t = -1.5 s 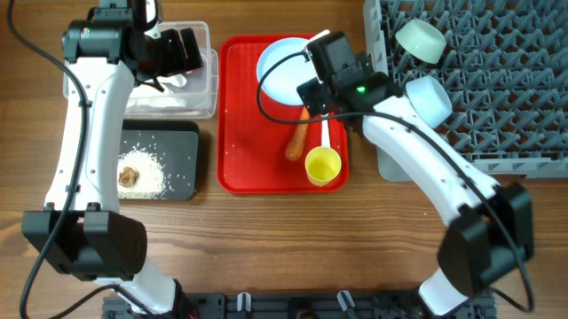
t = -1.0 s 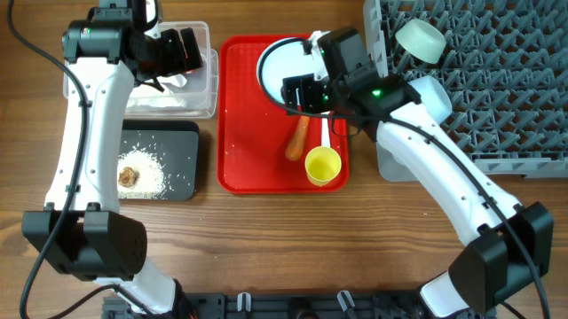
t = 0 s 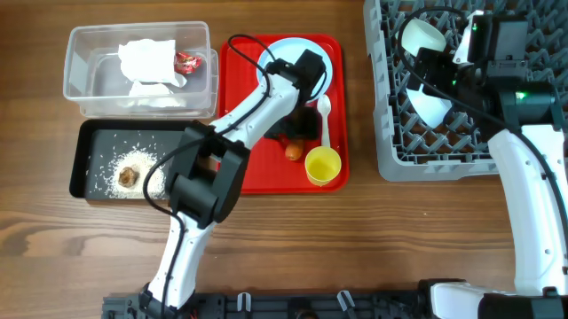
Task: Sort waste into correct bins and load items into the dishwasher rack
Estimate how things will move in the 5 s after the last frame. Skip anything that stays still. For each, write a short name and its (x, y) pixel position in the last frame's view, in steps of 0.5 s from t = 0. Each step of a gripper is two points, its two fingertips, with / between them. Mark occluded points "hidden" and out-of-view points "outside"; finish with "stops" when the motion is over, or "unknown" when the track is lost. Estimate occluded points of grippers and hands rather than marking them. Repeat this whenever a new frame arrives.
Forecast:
orange carrot: (298, 135) (231, 144) (164, 154) (113, 162) (127, 163) (141, 165) stops
yellow cup: (323, 166) (323, 166) (323, 166) (323, 166) (323, 166) (323, 166) (323, 166) (323, 166) (323, 166) (285, 147) (282, 144)
robot's left gripper: (280, 138)/(308, 139) (275, 148)/(279, 148) (167, 115)/(174, 112) (122, 164)/(124, 158) (137, 175)/(142, 152) (163, 105)/(196, 80) (228, 9)/(280, 19) (270, 74)/(307, 89) (292, 150)/(321, 160) (279, 144)/(279, 144) (260, 118)/(285, 119)
robot's right gripper: (416, 65)/(466, 76) (416, 65)/(466, 76) (416, 65)/(466, 76) (416, 62)/(466, 72) (416, 65)/(466, 76) (413, 59)/(462, 70) (408, 55)/(456, 65) (402, 56)/(449, 67) (398, 64)/(444, 74) stops

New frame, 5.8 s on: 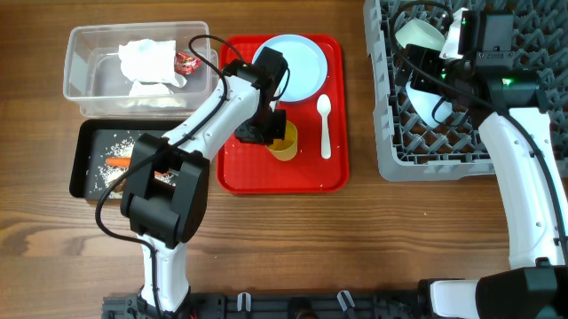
yellow cup: (281, 141) (260, 54) (269, 48) (290, 56) (291, 60) (343, 54) (458, 86) (495, 114) (486, 141) (485, 146) (485, 146)
robot's left gripper: (269, 143)/(269, 143) (255, 61)/(255, 61) (271, 51)/(271, 51) (290, 59)/(290, 59) (289, 58)/(291, 58) (282, 59)/(292, 57) (223, 69)/(261, 61) (222, 68)/(260, 61) (222, 68)/(260, 61) (222, 68)/(260, 61) (215, 72)/(254, 65)
robot's right gripper: (399, 63)/(444, 74) (349, 42)/(378, 32) (292, 73)/(303, 44) (293, 71)/(295, 47) (295, 72)/(297, 53) (344, 61)/(352, 51) (434, 76)/(465, 82) (487, 112)/(516, 125) (489, 124)/(525, 143) (460, 51)/(507, 65) (312, 36)/(349, 40)

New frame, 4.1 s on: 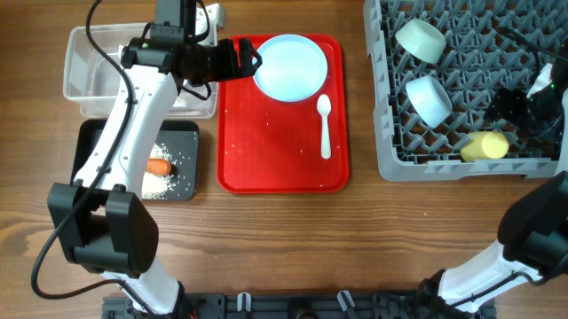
light blue plate: (289, 68) (289, 68) (289, 68) (289, 68) (289, 70) (291, 69) (312, 45) (391, 3) (497, 21) (519, 43) (513, 53)
robot's left gripper: (222, 68)/(260, 61) (222, 68)/(260, 61) (206, 78)/(246, 71) (183, 81)/(226, 74) stops
robot's right gripper: (486, 122)/(528, 144) (419, 31)/(467, 36) (310, 48)/(346, 52) (311, 66)/(329, 65) (319, 66)/(331, 66) (325, 71)/(326, 71) (343, 37)/(343, 37) outside outside outside (516, 36)/outside

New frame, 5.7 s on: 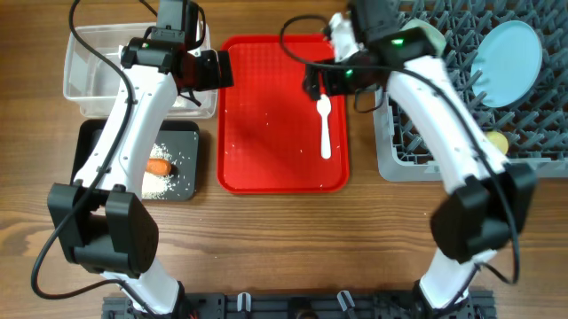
white plastic spoon: (325, 125) (325, 125) (325, 123) (363, 90) (399, 58) hidden (453, 89) stops
robot's right gripper: (305, 88)/(345, 83) (313, 112)/(332, 110) (321, 118)/(328, 117) (327, 90)/(330, 90) (461, 38)/(462, 38) (478, 58)/(485, 57) (475, 21)/(535, 21) (500, 20)/outside (414, 139)/(466, 138) (403, 163)/(451, 159) (403, 163)/(450, 159)

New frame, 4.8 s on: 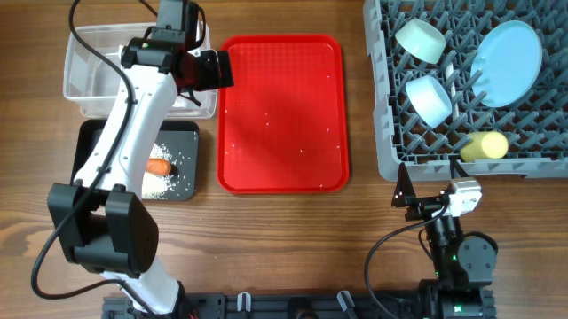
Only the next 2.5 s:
robot's left gripper: (182, 81)/(226, 74) (161, 50)/(210, 41) (123, 155)/(171, 148) (134, 172)/(179, 166) stops

